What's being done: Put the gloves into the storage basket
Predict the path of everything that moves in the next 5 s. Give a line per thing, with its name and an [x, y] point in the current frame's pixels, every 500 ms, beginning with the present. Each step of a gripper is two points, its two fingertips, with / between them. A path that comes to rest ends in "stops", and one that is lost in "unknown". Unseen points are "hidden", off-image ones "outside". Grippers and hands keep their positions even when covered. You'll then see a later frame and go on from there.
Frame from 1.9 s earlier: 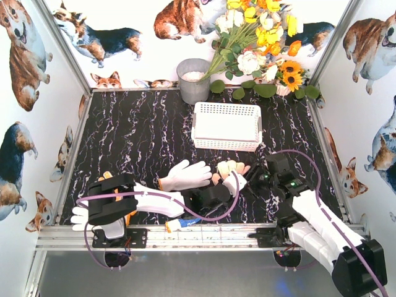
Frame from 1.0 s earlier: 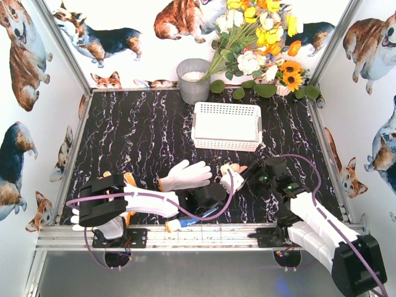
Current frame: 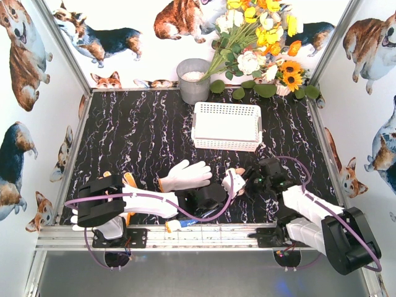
cream gloves with dark red cuffs: [232, 184] [232, 185] [232, 187] [233, 186] [236, 182] [242, 178] [251, 172] [256, 169] [254, 163] [251, 156] [250, 146]
robot's left gripper: [237, 195]/[237, 195] [238, 197]/[238, 197] [238, 200]/[239, 201] [234, 196]/[239, 203] [220, 174]/[237, 192] [203, 159]/[222, 169] [184, 149]/[203, 152] [182, 130]/[197, 129] [193, 117]/[197, 117] [190, 120]/[191, 120] [202, 140]/[209, 140]
robot's right gripper: [228, 187]/[234, 195] [228, 188]/[231, 192] [227, 189]/[230, 193] [227, 188]/[227, 188] [231, 180]/[232, 180] [235, 176]/[235, 176] [246, 171]/[246, 171] [254, 164]/[254, 165] [249, 162]/[249, 162] [248, 153]/[248, 153] [247, 141]/[247, 141]

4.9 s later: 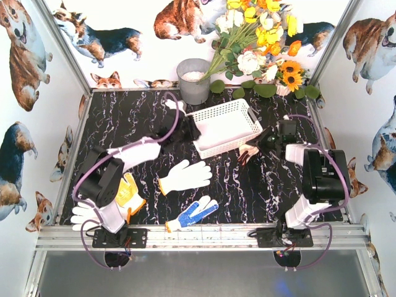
cream gloves with dark red cuffs: [251, 148] [250, 142] [250, 143] [248, 144] [248, 144] [256, 143] [254, 146] [248, 148] [244, 147] [239, 144] [233, 132]
robot's left gripper: [194, 134]/[200, 133] [218, 150]/[226, 151] [188, 112]/[202, 115] [188, 110]/[201, 114] [191, 124]/[203, 127] [200, 140]/[211, 143] [191, 135]/[209, 146] [223, 146]/[236, 167] [232, 139]/[244, 161] [237, 144]/[238, 148] [227, 128]/[228, 129]
robot's right gripper: [247, 143]/[248, 143] [246, 134]/[247, 134] [246, 137]/[246, 137] [244, 138]/[244, 138] [243, 136]/[244, 136] [255, 134]/[255, 134] [258, 137]/[258, 137] [242, 139]/[242, 139] [239, 138]/[239, 138] [236, 135]/[236, 136] [229, 123]/[229, 123]

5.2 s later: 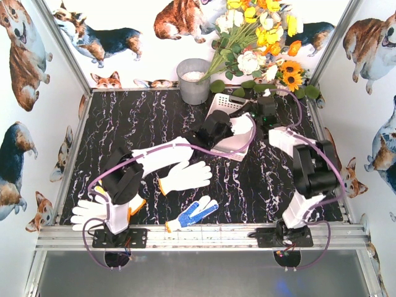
cream gloves with dark red cuffs: [230, 125] [229, 124] [228, 123] [225, 123] [221, 125] [219, 127] stops
robot's left gripper: [224, 121]/[225, 123] [221, 116]/[222, 118] [221, 122]/[222, 124] [221, 125]/[223, 131] [213, 117]/[222, 131] [195, 112]/[210, 121] [196, 118]/[211, 125] [195, 119]/[210, 126] [211, 124]/[220, 130] [218, 131]/[224, 134] [222, 133]/[224, 134]
robot's right gripper: [227, 116]/[227, 117] [223, 110]/[223, 111] [222, 115]/[223, 116] [222, 121]/[222, 122] [222, 120]/[223, 121] [220, 122]/[221, 123] [222, 122]/[228, 126] [224, 124]/[230, 128] [220, 123]/[226, 127] stops

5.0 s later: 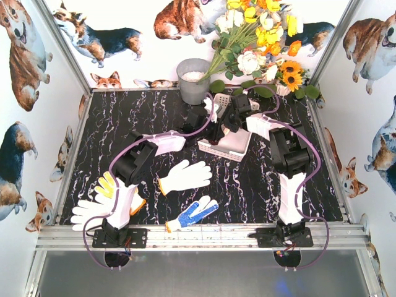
robot's left gripper: [222, 133]/[224, 134] [221, 132]/[221, 132] [218, 133]/[226, 136] [219, 120]/[229, 124] [200, 124]/[213, 126] [199, 133]/[212, 134] [200, 136]/[213, 138] [201, 139]/[213, 140] [205, 141]/[217, 143] [196, 135]/[212, 137] [174, 158]/[190, 160]
robot's right gripper: [219, 123]/[225, 127] [224, 125]/[232, 129] [226, 121]/[233, 125] [230, 127]/[232, 128] [234, 130]/[235, 131] [231, 128]/[238, 129] [220, 130]/[226, 132] [223, 139]/[227, 140] [227, 144]/[231, 145] [230, 134]/[239, 136] [245, 144]/[260, 145]

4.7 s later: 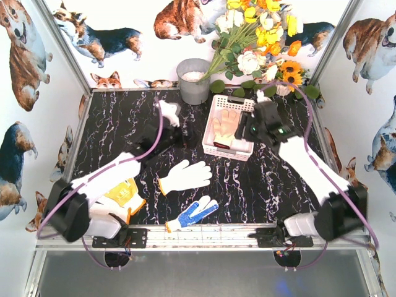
blue dotted glove: [192, 214] [192, 214] [193, 214] [197, 213] [219, 205] [221, 200] [220, 200] [220, 200] [224, 198] [228, 196] [227, 195]
robot's left gripper: [182, 135]/[200, 137] [186, 189]/[201, 195] [182, 213]/[193, 216] [187, 220]/[190, 221] [219, 209]/[219, 209] [193, 201]/[205, 200] [198, 204]/[206, 206] [200, 209]/[207, 211] [208, 213]/[214, 214] [226, 211]/[232, 213] [204, 195]/[216, 200]
robot's right gripper: [236, 134]/[248, 136] [247, 147]/[262, 148] [244, 160]/[257, 161] [239, 159]/[252, 160] [239, 161]/[252, 162] [237, 164]/[250, 166] [233, 190]/[242, 193] [235, 200]/[241, 203] [238, 193]/[240, 194] [241, 184]/[241, 184] [239, 180]/[246, 182]

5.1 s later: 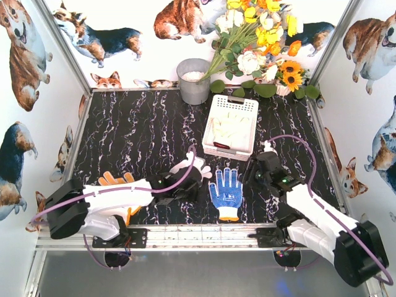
white glove with orange trim: [186, 177] [186, 177] [185, 177] [184, 180] [186, 191] stops
robot's left gripper: [193, 192]/[205, 197] [185, 187]/[195, 193] [187, 188]/[188, 188] [178, 184]/[178, 184] [194, 195]/[194, 195] [188, 190]/[202, 191] [174, 202]/[187, 201] [179, 208]/[186, 207] [182, 209]/[187, 208] [180, 210]/[185, 208] [185, 208]/[189, 206]
robot's right gripper: [240, 178]/[247, 180] [241, 176]/[249, 178] [240, 177]/[248, 180] [233, 182]/[241, 185] [223, 184]/[230, 188] [216, 188]/[222, 192] [198, 192]/[206, 196] [195, 198]/[202, 201] [192, 199]/[198, 201] [192, 195]/[192, 195] [192, 193]/[192, 193]

